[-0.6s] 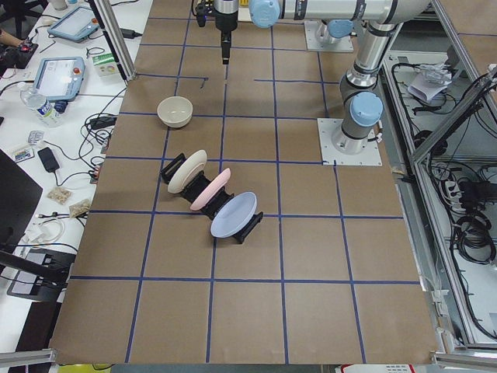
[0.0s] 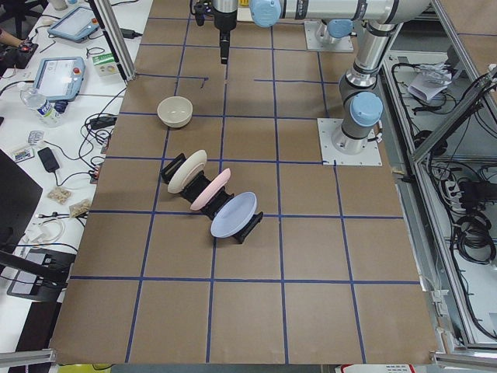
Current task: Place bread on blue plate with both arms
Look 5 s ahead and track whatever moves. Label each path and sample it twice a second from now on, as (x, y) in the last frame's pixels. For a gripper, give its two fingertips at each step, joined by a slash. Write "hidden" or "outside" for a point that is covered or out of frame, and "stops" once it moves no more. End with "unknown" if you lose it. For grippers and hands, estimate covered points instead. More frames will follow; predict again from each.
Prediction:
left gripper: (224, 64)/(224, 61) (225, 91)/(229, 87) (226, 119)/(233, 114) (234, 161)/(242, 156) (243, 206)/(251, 200) (247, 223)/(253, 217) (254, 228)/(260, 222) (256, 227)/(261, 222) (256, 224)/(260, 221) (257, 223)/(261, 220) (262, 220)/(266, 217)

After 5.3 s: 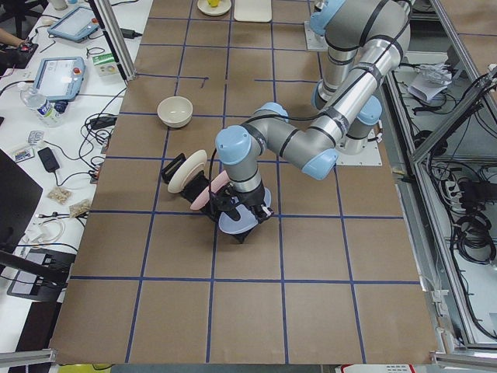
blue plate: (245, 211) (248, 169) (248, 131) (239, 102) (230, 72) (228, 71) (229, 75) stops
yellow ridged bread: hidden hidden hidden hidden (255, 0) (250, 5) (243, 18) (238, 35) (236, 51) (234, 67) (232, 73)
left gripper: (266, 218)/(269, 215) (273, 181)/(276, 178) (271, 148)/(274, 144) (250, 121)/(252, 118) (229, 94)/(229, 91) (226, 93)/(226, 90) (225, 95)/(225, 91) (224, 92)/(224, 87) (224, 79)/(224, 74) (225, 66)/(225, 62) (225, 63)/(225, 59)
right gripper: outside outside outside outside outside (238, 10)/(240, 5) (234, 22)/(236, 16) (229, 38)/(231, 32) (227, 54)/(229, 48) (226, 70)/(227, 64) (223, 76)/(225, 69)

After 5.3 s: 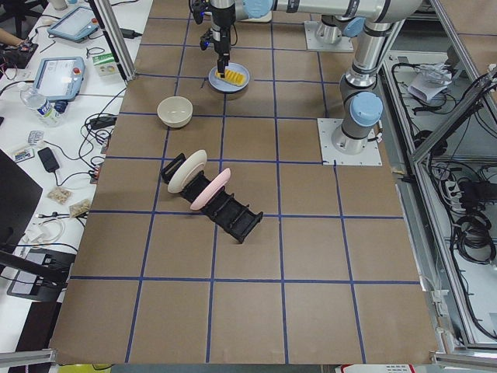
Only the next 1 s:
right gripper: (221, 78)/(224, 71) (223, 58)/(225, 51) (224, 44)/(225, 38)

